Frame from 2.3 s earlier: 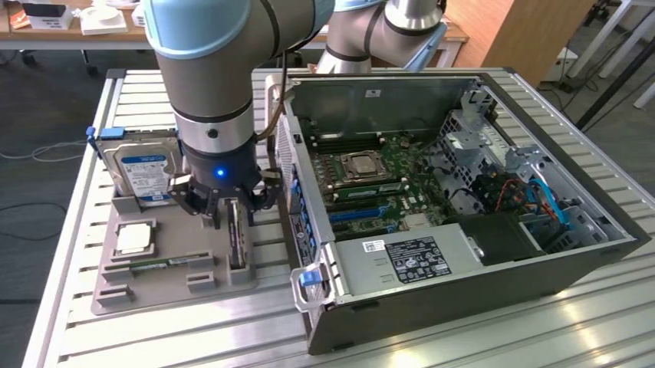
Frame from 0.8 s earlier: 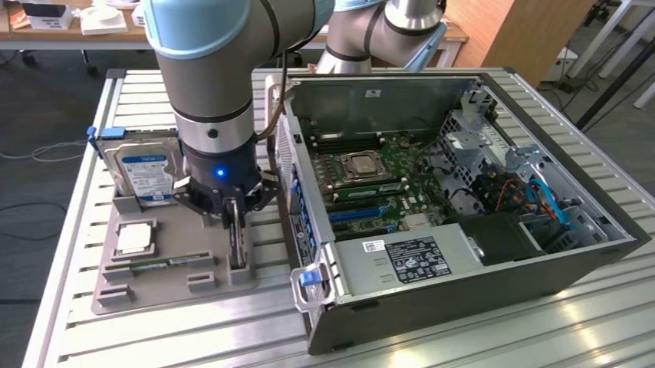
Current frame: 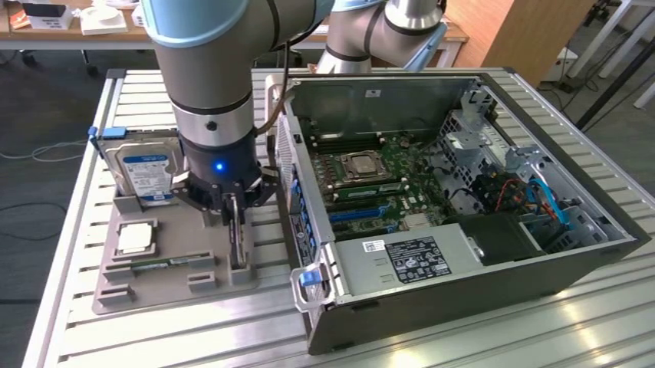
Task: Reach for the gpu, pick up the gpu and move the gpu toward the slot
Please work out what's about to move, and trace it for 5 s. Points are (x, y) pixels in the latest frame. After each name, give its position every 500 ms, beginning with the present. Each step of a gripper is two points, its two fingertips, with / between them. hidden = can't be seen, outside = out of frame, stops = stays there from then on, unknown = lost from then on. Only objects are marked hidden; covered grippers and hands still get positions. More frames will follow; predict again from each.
graphics card: (235, 224) (235, 220) (234, 215) (233, 208) (232, 201) (231, 193) (230, 185) (229, 175) (228, 165) (225, 146) (222, 128)
black two-finger gripper: (226, 225)/(244, 224) (226, 220)/(243, 219) (225, 215)/(242, 214) (223, 207)/(241, 206) (222, 199)/(241, 198) (221, 192)/(240, 191) (219, 183)/(239, 182) (218, 172)/(237, 171) (216, 162)/(237, 160) (213, 142)/(234, 141) (210, 123)/(232, 122)

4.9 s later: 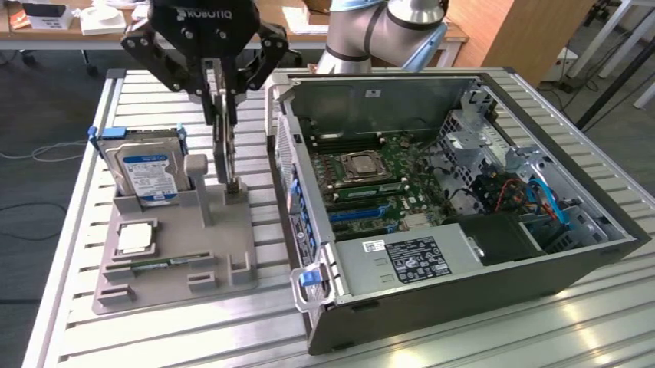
graphics card: (222, 130) (221, 121) (221, 114) (226, 114) (238, 112) (253, 111) (267, 110) (286, 109) (306, 108) (326, 107) (345, 105)
black two-finger gripper: (210, 125)/(232, 124) (209, 117)/(232, 116) (209, 110)/(232, 109) (213, 110)/(237, 108) (226, 109)/(249, 108) (241, 108)/(264, 107) (255, 107)/(278, 106) (275, 106)/(297, 105) (297, 105)/(318, 104) (317, 104)/(339, 102) (336, 103)/(358, 102)

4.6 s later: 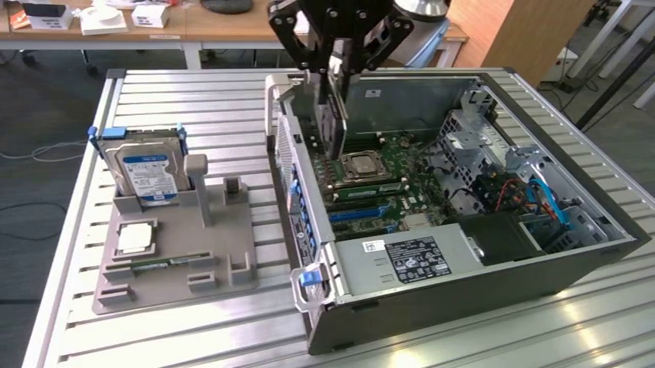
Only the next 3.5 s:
graphics card: (331, 106) (349, 105) (367, 104) (382, 104) (397, 103) (410, 102) (419, 102) (425, 101)
black two-finger gripper: (321, 103)/(343, 102) (340, 103)/(361, 102) (359, 102)/(380, 101) (375, 102)/(395, 101) (391, 101)/(410, 100) (405, 101)/(424, 100) (415, 101)/(434, 99) (421, 100)/(439, 99)

